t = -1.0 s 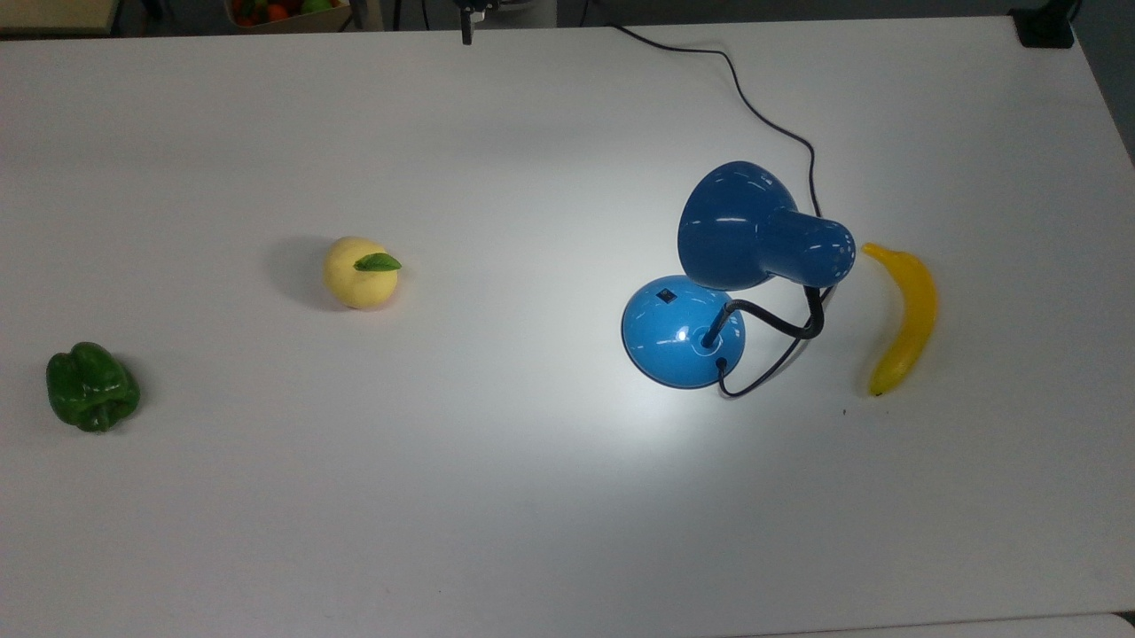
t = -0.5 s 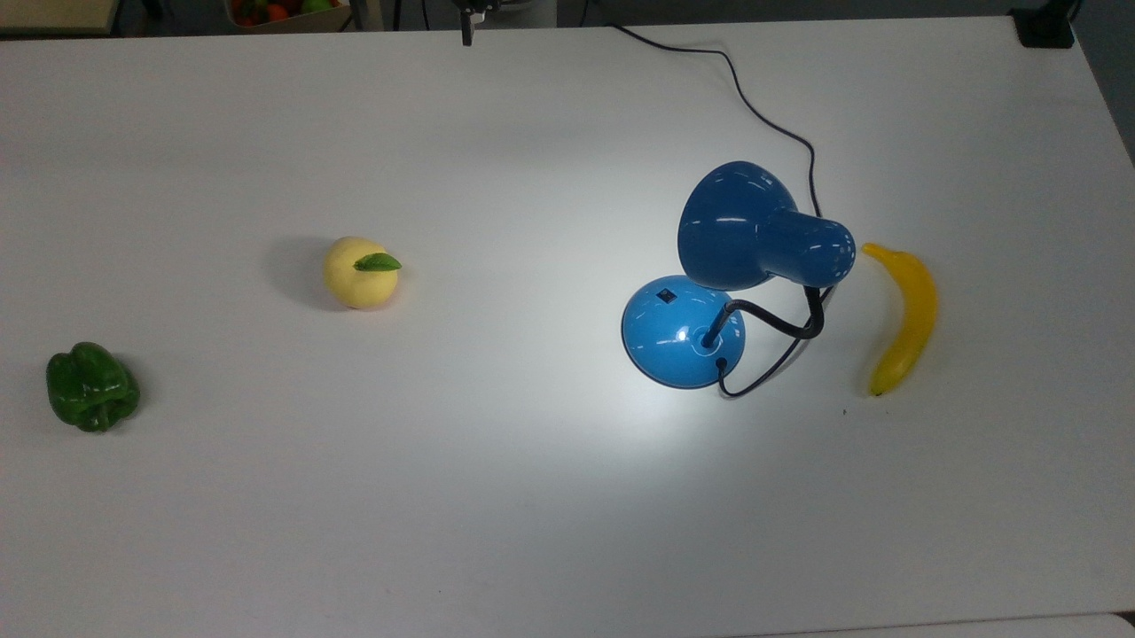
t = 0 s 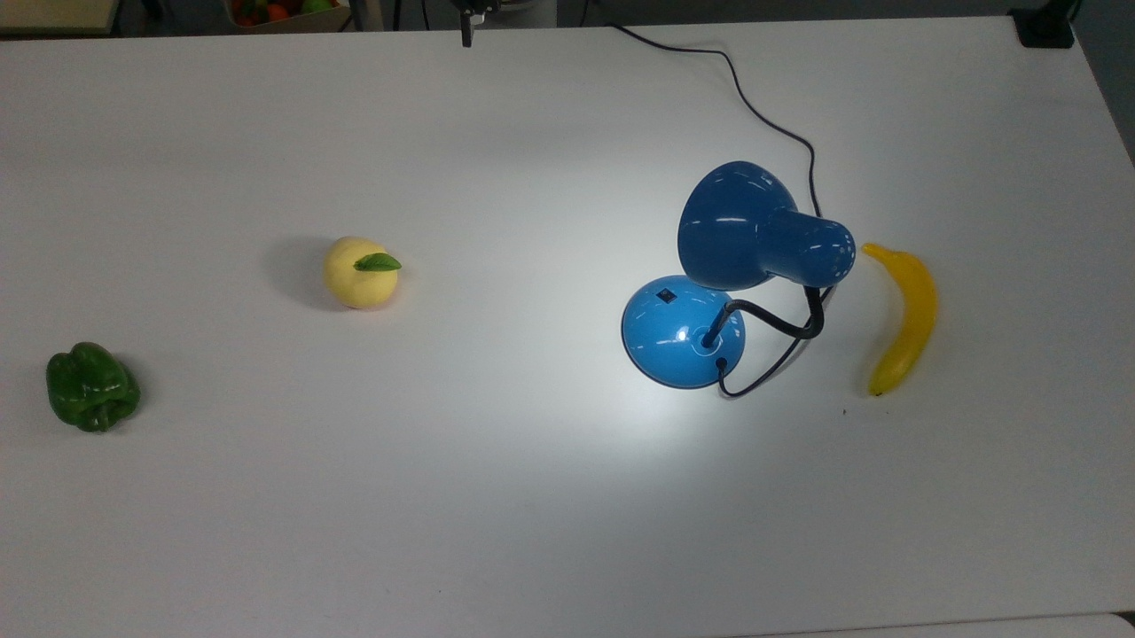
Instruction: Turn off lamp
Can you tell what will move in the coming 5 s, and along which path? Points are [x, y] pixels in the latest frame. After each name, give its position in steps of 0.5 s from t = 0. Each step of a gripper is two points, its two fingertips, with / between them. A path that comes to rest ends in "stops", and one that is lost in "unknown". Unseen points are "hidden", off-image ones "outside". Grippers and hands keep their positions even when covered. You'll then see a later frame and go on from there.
gripper: [368, 32]/[463, 45] [402, 49]/[430, 53] [418, 54]/[419, 54] [470, 94]/[471, 94] [535, 171]/[535, 171] [593, 232]/[594, 232] [633, 276]/[634, 276] [655, 302]/[656, 301] [658, 301]/[659, 301] stops

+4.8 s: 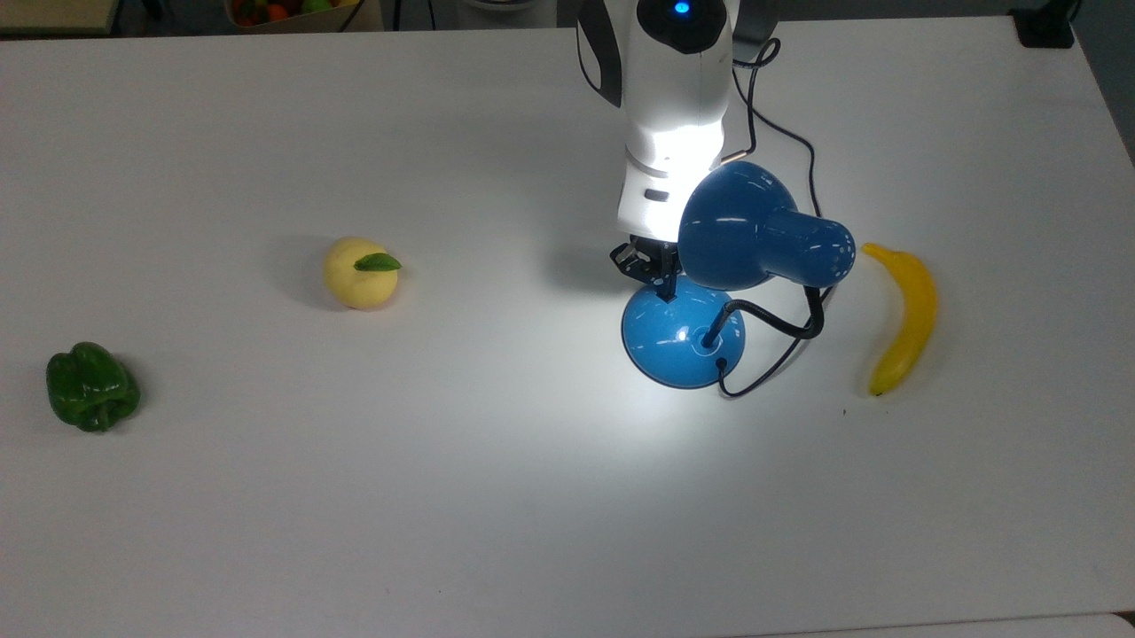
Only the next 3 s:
gripper: [666, 299]/[666, 299] [665, 299]/[665, 298] [630, 272]/[630, 272] [532, 227]/[532, 227] [437, 117]/[438, 118] [389, 19]/[398, 20] outside/[437, 9]

